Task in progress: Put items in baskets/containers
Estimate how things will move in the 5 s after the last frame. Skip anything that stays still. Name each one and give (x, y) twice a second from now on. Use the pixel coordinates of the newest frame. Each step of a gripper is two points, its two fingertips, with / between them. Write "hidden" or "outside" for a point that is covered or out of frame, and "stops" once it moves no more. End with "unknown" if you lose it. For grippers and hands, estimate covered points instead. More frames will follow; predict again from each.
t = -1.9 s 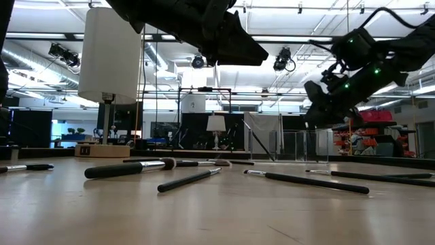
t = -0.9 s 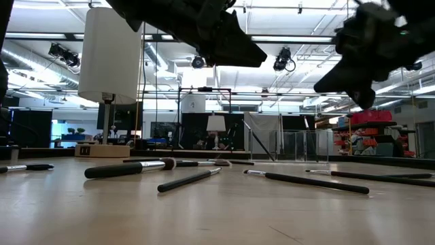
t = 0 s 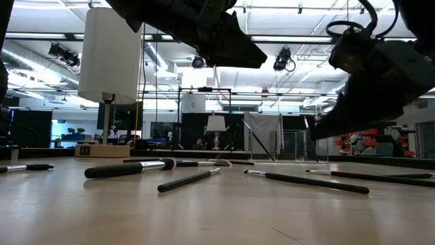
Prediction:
slim black makeup brush: (374, 178) (374, 178) (370, 176) (360, 160) (334, 74) hidden hidden hidden (274, 29) (263, 53) (255, 71)
robot's left gripper: (261, 65)/(265, 59) (260, 65)/(265, 60) (260, 66)/(265, 60) (261, 65)/(265, 59) (263, 63)/(265, 56) (294, 7)/outside outside outside (290, 25)/(290, 24) (263, 87)/(263, 87) (262, 89)/(263, 88)
robot's right gripper: (313, 136)/(312, 139) (337, 169)/(336, 167) (327, 187)/(327, 185) (318, 172)/(318, 172) (291, 66)/(291, 66) outside outside outside outside (269, 30)/(276, 36) (252, 47)/(257, 51)

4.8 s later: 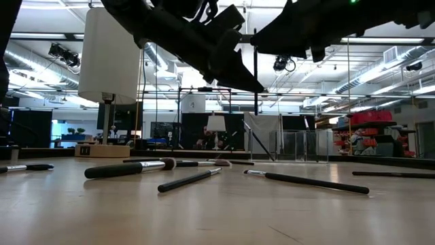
slim black makeup brush: (311, 140) (311, 140) (311, 140) (311, 140) (311, 140) (311, 140) (304, 140) stops
slim black makeup brush: (256, 71) (255, 71) (257, 69) (265, 72) (294, 88) (283, 118) (279, 132) (282, 135) (285, 138) stops
robot's right gripper: (252, 45)/(258, 51) (253, 54)/(254, 56) (252, 49)/(256, 51) (261, 50)/(262, 50) (297, 70)/(298, 70) (285, 101)/(285, 101) (278, 115)/(278, 115) (275, 114)/(281, 117) (281, 98)/(291, 104) (281, 67)/(286, 78) (337, 97)/(333, 105)

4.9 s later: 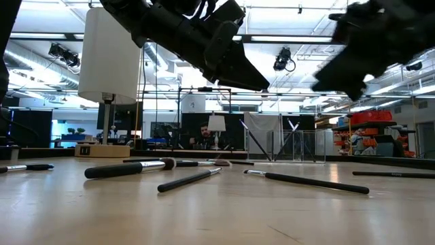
slim black makeup brush: (407, 176) (407, 176) (407, 176) (407, 176) (407, 176) (407, 176) (407, 176) (391, 168) (350, 148) (277, 112) (258, 105)
robot's left gripper: (262, 88)/(267, 86) (263, 87)/(268, 85) (263, 87)/(268, 84) (264, 86)/(269, 83) (264, 86)/(269, 83) (264, 86)/(269, 83) (263, 87)/(268, 84) (263, 87)/(268, 85) (264, 86)/(269, 84) (275, 71)/(274, 73) (256, 104)/(254, 114)
robot's right gripper: (318, 80)/(315, 91) (429, 147)/(426, 152) (368, 111)/(362, 124) outside outside outside outside outside (375, 160)/(374, 160) (302, 123)/(302, 123) (280, 114)/(280, 114)

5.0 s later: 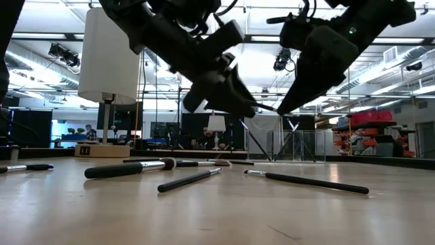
slim black makeup brush: (258, 105) (260, 109) (260, 110) (254, 99) (268, 56) (270, 35) (275, 27) (277, 28) (280, 30) (283, 31) (304, 35)
robot's left gripper: (256, 104)/(254, 114) (258, 113)/(258, 114) (257, 115)/(257, 115) (265, 105)/(265, 106) (285, 59)/(286, 58) (286, 36)/(286, 36) (284, 32)/(284, 32) (283, 33)/(284, 33) (283, 34)/(284, 33) (284, 36)/(285, 35) (269, 74)/(276, 72)
robot's right gripper: (280, 114)/(280, 114) (281, 116)/(281, 116) (287, 111)/(287, 111) (324, 119)/(323, 123) (301, 68)/(298, 80) (286, 35)/(289, 43) (291, 18)/(291, 27) (285, 32)/(288, 45) (290, 17)/(291, 27) (291, 19)/(291, 21) (317, 15)/(318, 15)

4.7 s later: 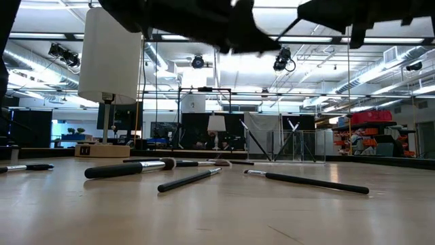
slim black makeup brush: (285, 32) (305, 44) (285, 88) (277, 127) (276, 137) (283, 138) (290, 138) stops
thick black powder brush: (130, 168) (130, 168) (130, 168) (130, 168) (130, 168) (130, 168) (130, 168) (130, 168) (130, 168) (124, 169) (106, 171)
robot's left gripper: (279, 47)/(282, 46) (271, 77)/(277, 73) (270, 80)/(275, 77) (269, 82)/(274, 79) (269, 82)/(274, 79) (269, 82)/(274, 79) (269, 82)/(274, 80) (268, 83)/(274, 80) (268, 83)/(274, 80) (192, 152)/(191, 155) (133, 141)/(129, 149)
robot's right gripper: (299, 14)/(299, 14) (311, 17)/(312, 17) (286, 74)/(287, 74) (274, 113)/(274, 113) (273, 118)/(275, 120) (271, 111)/(277, 116) (276, 78)/(282, 84) (275, 61)/(277, 69) (286, 112)/(286, 116) (280, 135)/(281, 137) (275, 129)/(276, 131)

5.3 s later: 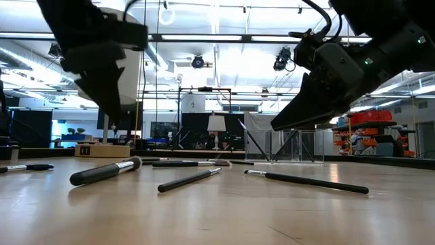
thick black powder brush: (106, 171) (106, 171) (104, 170) (104, 165) (152, 147) (229, 89) (260, 86) (259, 107) (260, 114) (260, 119) (260, 119)
robot's left gripper: (115, 116)/(118, 120) (112, 137)/(119, 138) (121, 168)/(133, 171) (120, 177)/(122, 178) (155, 149)/(157, 150) (270, 70)/(272, 68) (264, 73)/(265, 71) (262, 101)/(264, 100) (264, 108)/(266, 106) (264, 111)/(267, 109) (264, 111)/(267, 109)
robot's right gripper: (272, 125)/(273, 127) (269, 120)/(270, 123) (275, 123)/(275, 125) (277, 126)/(277, 128) (315, 107)/(313, 109) (323, 95)/(321, 97) (319, 91)/(318, 93) stops

